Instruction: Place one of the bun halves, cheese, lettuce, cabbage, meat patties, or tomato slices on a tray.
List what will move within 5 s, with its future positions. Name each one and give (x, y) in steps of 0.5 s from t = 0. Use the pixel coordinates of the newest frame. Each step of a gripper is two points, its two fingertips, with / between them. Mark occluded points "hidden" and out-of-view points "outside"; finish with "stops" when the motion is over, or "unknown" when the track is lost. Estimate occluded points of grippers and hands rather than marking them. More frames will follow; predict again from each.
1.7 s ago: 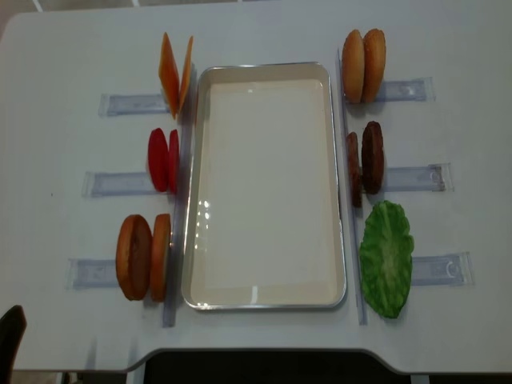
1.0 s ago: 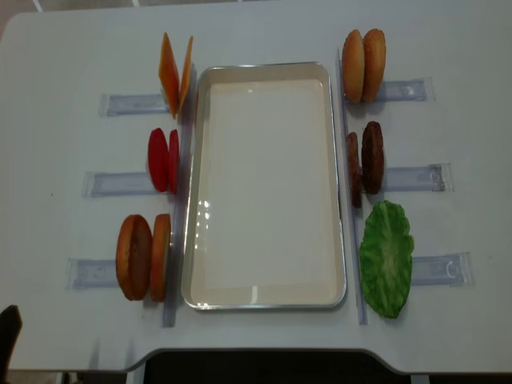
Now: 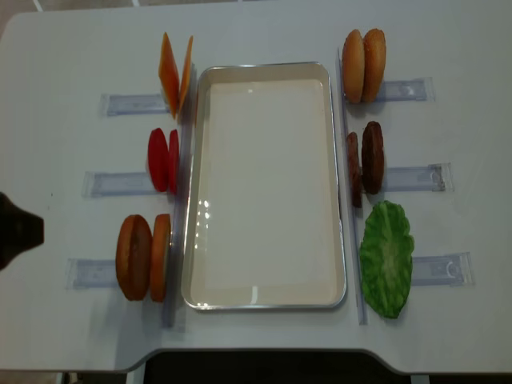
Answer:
black robot gripper: (42, 230)/(6, 258) (57, 217)/(20, 238) (72, 204)/(34, 218) (89, 192)/(52, 204) (126, 196)/(89, 206) (158, 215)/(120, 220) (175, 233)/(138, 234) (177, 241)/(141, 240) (180, 251)/(145, 249) (171, 254)/(145, 252) (162, 254)/(144, 252)

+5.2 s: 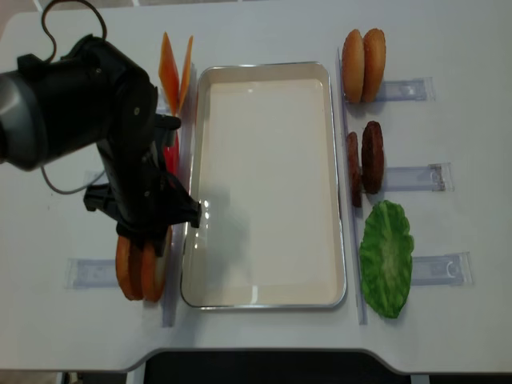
bun half with pale cut face: (156, 259) (162, 248) (187, 236) (228, 223) (264, 213) (273, 215) (272, 220) (268, 226) (265, 231) (262, 236) (262, 236)
black robot gripper: (159, 254)/(142, 251) (161, 242)/(145, 238) (185, 229)/(170, 228) (226, 217)/(211, 219) (262, 206)/(248, 213) (271, 208)/(257, 215) (269, 213)/(254, 220) (264, 219)/(244, 225) (258, 224)/(233, 230) (248, 218)/(219, 224) (208, 179)/(174, 183)

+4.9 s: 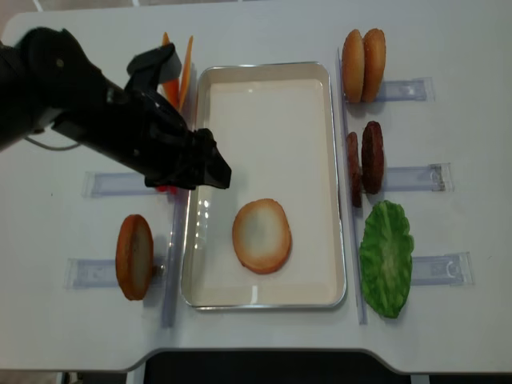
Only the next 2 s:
black robot gripper: (228, 181)/(195, 186) (148, 177)/(111, 176) (111, 219)/(84, 226) (74, 261)/(56, 276) (46, 293)/(35, 314)

